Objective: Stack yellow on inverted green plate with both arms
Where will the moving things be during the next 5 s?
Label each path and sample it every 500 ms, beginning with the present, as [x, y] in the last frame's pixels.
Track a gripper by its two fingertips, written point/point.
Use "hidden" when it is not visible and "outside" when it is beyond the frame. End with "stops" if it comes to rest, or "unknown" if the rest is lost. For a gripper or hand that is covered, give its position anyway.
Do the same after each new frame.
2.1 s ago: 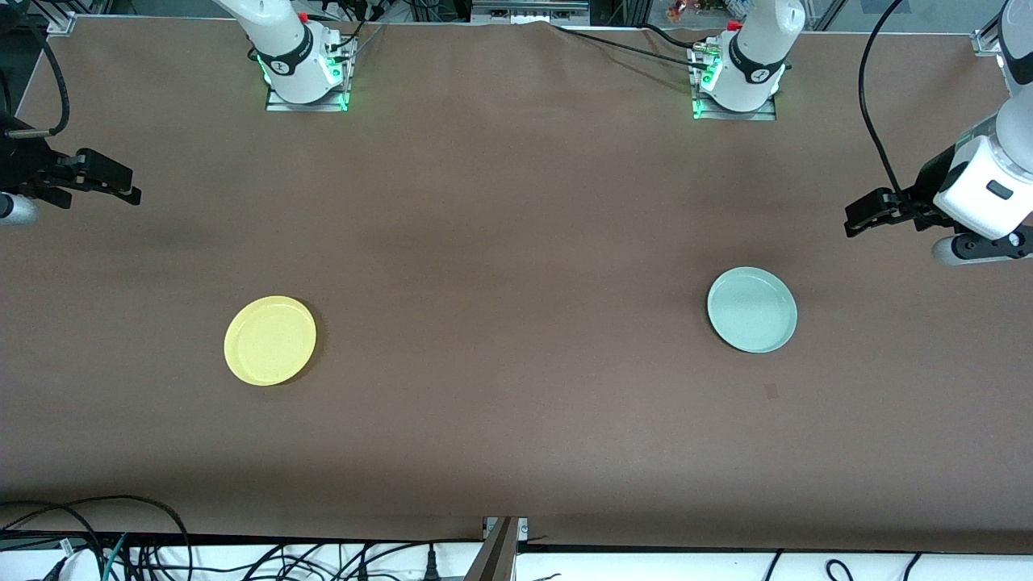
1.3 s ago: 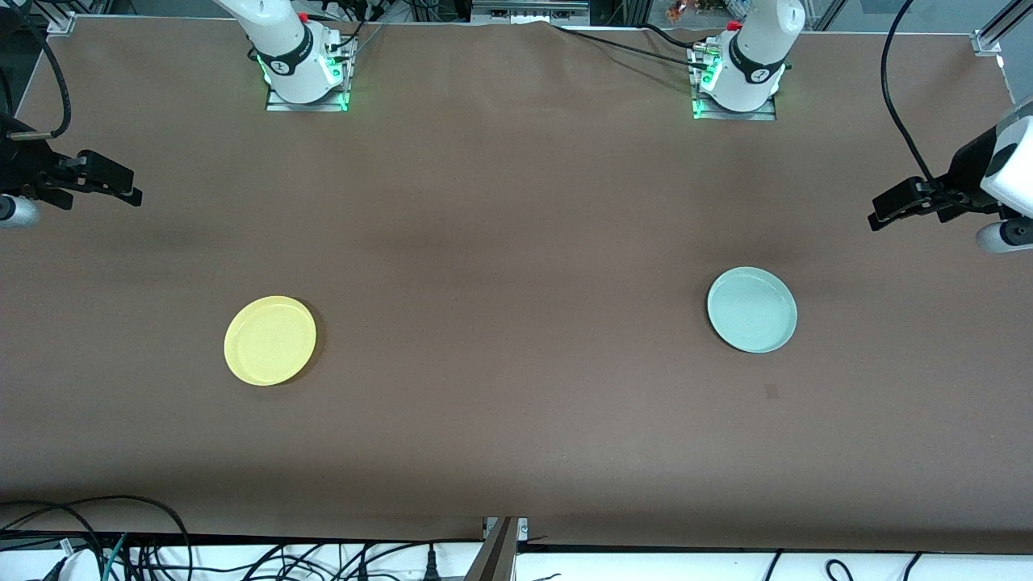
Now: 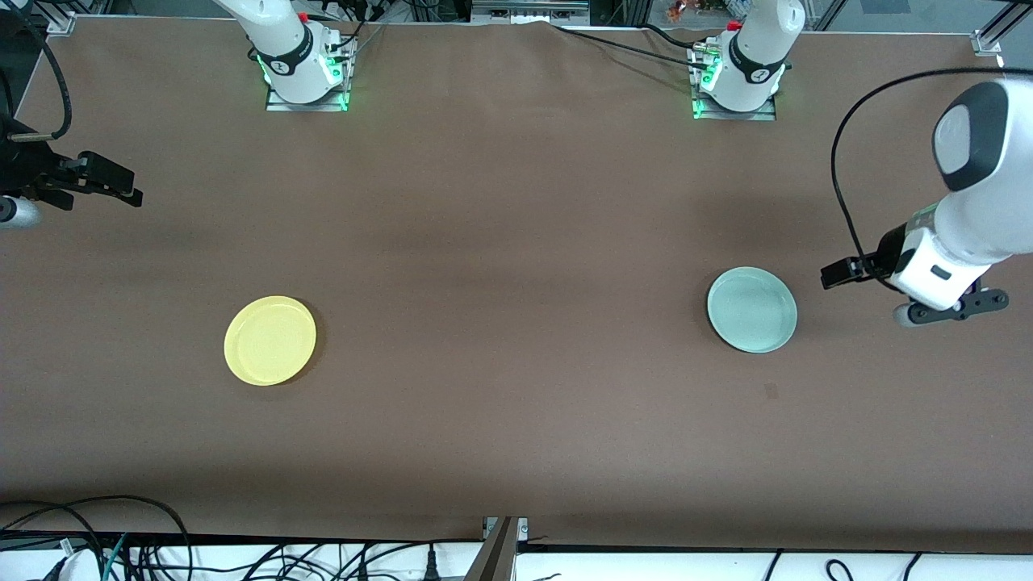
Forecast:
robot's left gripper: [825, 282]/[878, 272] [823, 309]/[874, 306] [782, 320]/[826, 319] [765, 315]/[807, 315] [783, 312]/[824, 314] [776, 314]/[811, 316] [775, 313]/[812, 316] [780, 312]/[806, 314] [784, 312]/[805, 314] [789, 312]/[797, 313] [791, 320]/[793, 320]
robot's right gripper: [73, 204]/[136, 201] [73, 204]/[136, 201] [73, 204]/[137, 201] [77, 208]/[140, 205] [81, 211]/[144, 208] [99, 223]/[158, 220] [135, 272]/[190, 270] [165, 307]/[216, 306] [180, 328]/[226, 330] [205, 339]/[244, 343] [203, 336]/[241, 338]

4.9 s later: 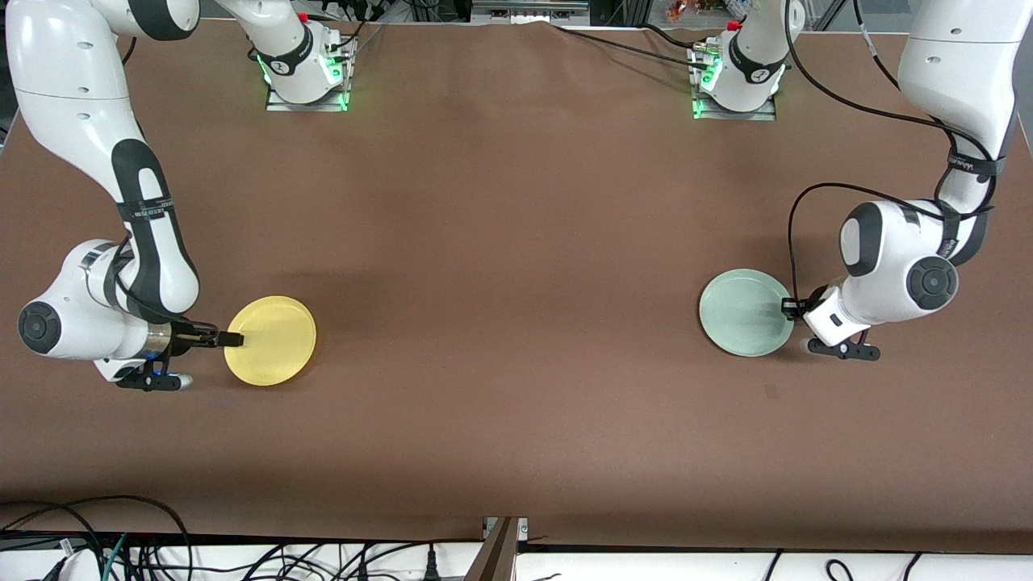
pale green plate: [746, 313] [743, 324] [686, 333] [632, 355] [602, 361] [589, 352] [570, 331] [558, 317] [554, 309] [538, 295] [523, 291]
robot's left gripper: [789, 316]/[791, 316] [795, 331]/[796, 331] [740, 339]/[741, 339] [676, 351]/[678, 352] [634, 351]/[635, 351] [604, 332]/[605, 332] [580, 310]/[581, 310] [571, 290]/[571, 290] [566, 281]/[567, 281] [545, 267]/[553, 260] [496, 247]/[520, 233]
robot's right gripper: [200, 338]/[239, 340] [209, 331]/[247, 333] [216, 331]/[244, 333] [230, 333]/[232, 333] [229, 336]/[230, 336] [221, 343]/[223, 343] [215, 339]/[216, 339] [225, 336]/[226, 336] [231, 330]/[232, 330] stops

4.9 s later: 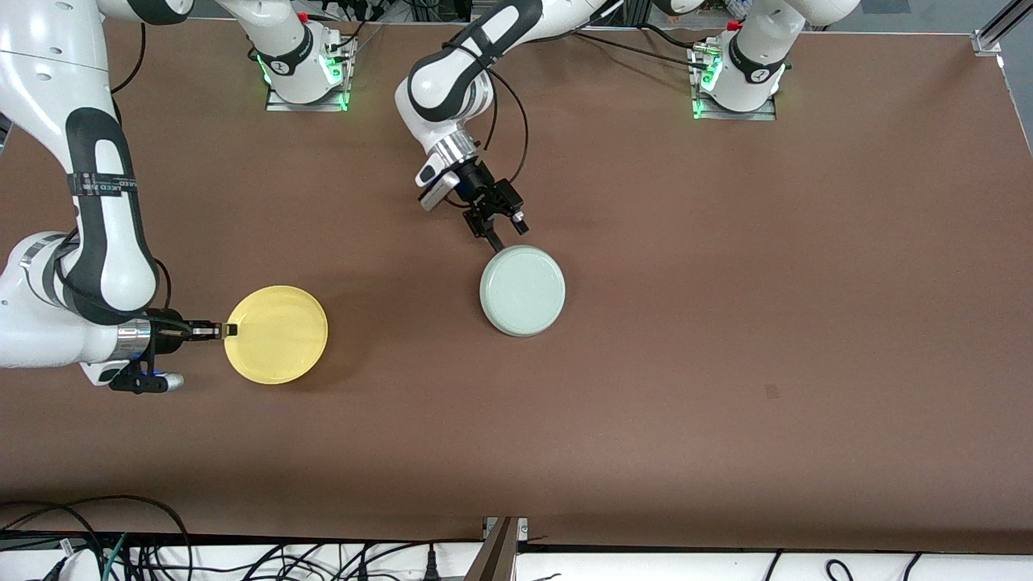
yellow plate: [276, 334] [281, 336] [297, 334] [356, 334] [416, 334] [462, 330] [494, 321] [526, 312] [528, 311] [528, 304] [518, 289]
robot's left gripper: [502, 249]/[525, 234] [466, 247]/[499, 240] [494, 287]/[536, 278] [543, 313]/[593, 305] [650, 315]/[708, 311] [781, 270]/[848, 274] [860, 224]/[930, 230] [852, 197]/[916, 201] [850, 198]/[913, 198] [853, 213]/[917, 213] [853, 223]/[918, 223]
robot's right gripper: [232, 329]/[233, 329] [238, 330]/[239, 330] [252, 330]/[253, 330] [266, 329]/[268, 329] [351, 326]/[352, 326] [444, 316]/[445, 317] [475, 309]/[476, 309] [486, 300]/[488, 300] [485, 299]/[487, 299] [487, 298]/[488, 298] [474, 273]/[475, 273]

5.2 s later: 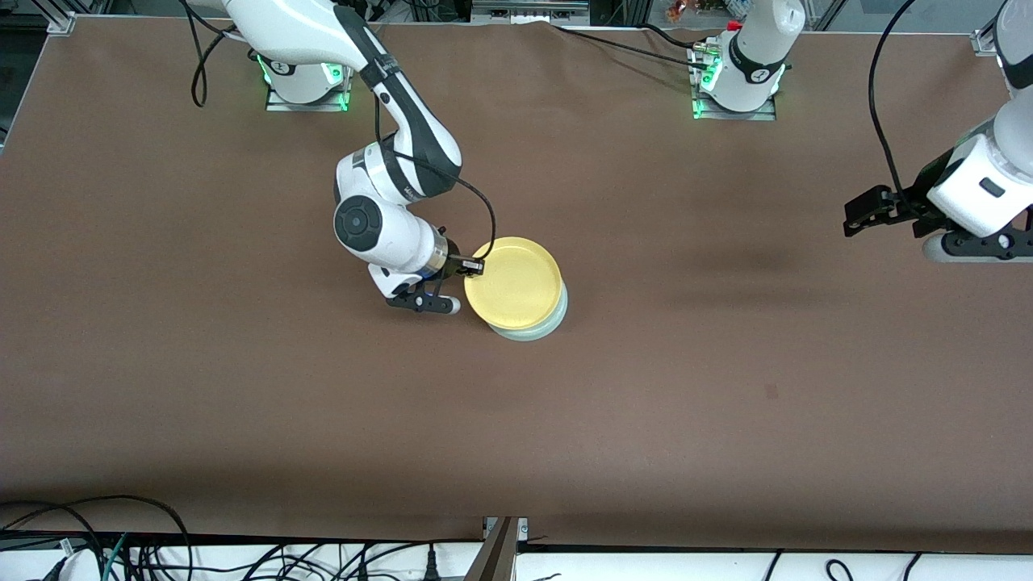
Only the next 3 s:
robot's right gripper: [468, 273]/[470, 274] [471, 274]/[472, 274] [479, 279]/[480, 279] [467, 281]/[494, 282] [352, 300]/[400, 298] [187, 282]/[243, 275] [105, 234]/[168, 224]

